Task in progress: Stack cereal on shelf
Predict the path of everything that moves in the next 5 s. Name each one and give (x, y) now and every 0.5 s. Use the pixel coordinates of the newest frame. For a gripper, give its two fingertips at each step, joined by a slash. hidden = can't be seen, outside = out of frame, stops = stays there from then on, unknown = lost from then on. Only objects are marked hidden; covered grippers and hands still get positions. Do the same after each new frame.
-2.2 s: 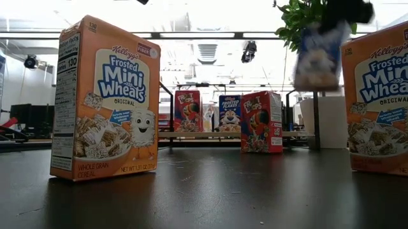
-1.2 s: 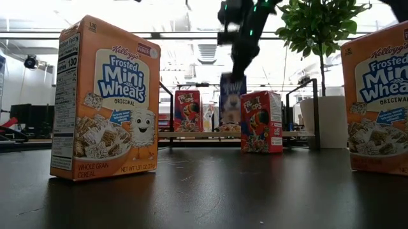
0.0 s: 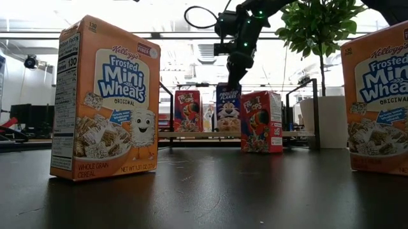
left gripper: (136, 2)/(140, 0) (136, 2)/(140, 0) (136, 2)/(140, 0) (136, 3)/(140, 0) (136, 4)/(140, 1) (137, 4)/(140, 1) (137, 5)/(141, 1) (137, 6)/(141, 1) (137, 9)/(149, 4) (137, 14)/(159, 7) (136, 18)/(169, 11)
right gripper: (228, 92)/(232, 91) (227, 96)/(231, 95) (227, 97)/(231, 96) (226, 95)/(229, 94) (225, 92)/(228, 91) (225, 86)/(228, 85) (226, 78)/(229, 77) (227, 69)/(229, 68) (235, 72)/(239, 72) (245, 77)/(252, 79) (256, 83)/(264, 87)

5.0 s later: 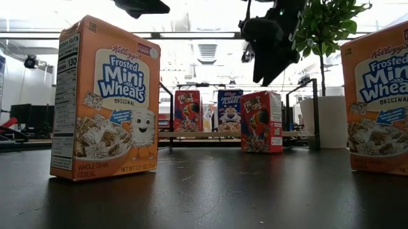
red Froot Loops box: (261, 122) (261, 122) (241, 99) (213, 94) (197, 102) (201, 107) (202, 108) (195, 108) (192, 108) (188, 108) (186, 108)
left gripper: (136, 18)/(169, 11) (137, 18)/(169, 10) (137, 17)/(170, 9) (135, 11)/(153, 5) (132, 6)/(135, 1) stops
right gripper: (256, 83)/(264, 87) (254, 100)/(262, 99) (238, 80)/(245, 79) (214, 76)/(220, 75) (197, 83)/(202, 82) (199, 81)/(203, 82) (221, 70)/(223, 71) (210, 92)/(212, 92) (207, 94)/(209, 94) (203, 96)/(206, 96) (201, 97)/(203, 98)

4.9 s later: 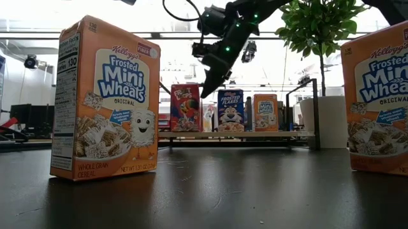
orange Mini Wheats box: (384, 101) (384, 101) (384, 101) (384, 101) (383, 101) (384, 100) (387, 100) (380, 91) (315, 81) (275, 89) (270, 102)
right gripper: (201, 97)/(203, 98) (218, 59)/(221, 60) outside outside (359, 39)/(366, 45) (364, 43)/(370, 48) (369, 50)/(375, 53) (355, 52)/(362, 53) (296, 56)/(302, 56) (264, 74)/(269, 73) (260, 88)/(265, 87)

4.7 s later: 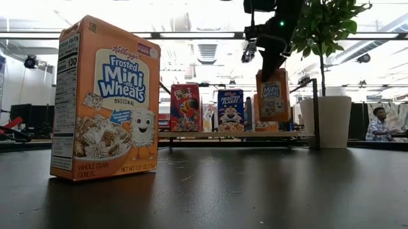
orange Mini Wheats box: (273, 95) (268, 107) (268, 108) (268, 108) (268, 108) (269, 108) (270, 109) stops
right gripper: (262, 82)/(267, 81) (259, 92)/(263, 91) (256, 84)/(259, 84) (252, 72)/(256, 73) (254, 68)/(258, 69) (259, 76)/(263, 76) (261, 86)/(264, 85) (257, 82)/(260, 83) (259, 94)/(263, 94) (266, 113)/(270, 113) (262, 112)/(266, 112)

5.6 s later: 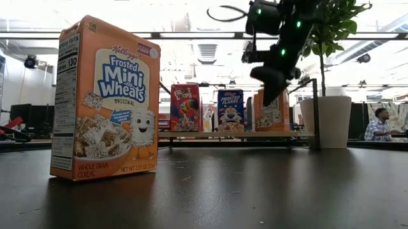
right gripper: (263, 106)/(266, 106) (271, 98)/(274, 98) (278, 98)/(281, 99) (282, 97)/(285, 97) (284, 98)/(287, 99) (289, 99)/(293, 100) (286, 99)/(289, 99) (278, 99)/(281, 99) (274, 104)/(277, 104) (272, 102)/(276, 102) (258, 77)/(261, 77)

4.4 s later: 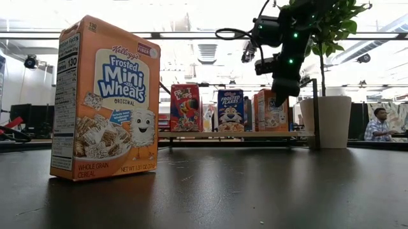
right gripper: (275, 107)/(279, 107) (261, 82)/(264, 82) (256, 75)/(258, 76) (257, 81)/(260, 81) (259, 86)/(261, 87) (264, 88)/(266, 88) (270, 87)/(273, 87) (266, 86)/(268, 86) (270, 94)/(273, 94) (275, 93)/(277, 93) (276, 94)/(279, 94)

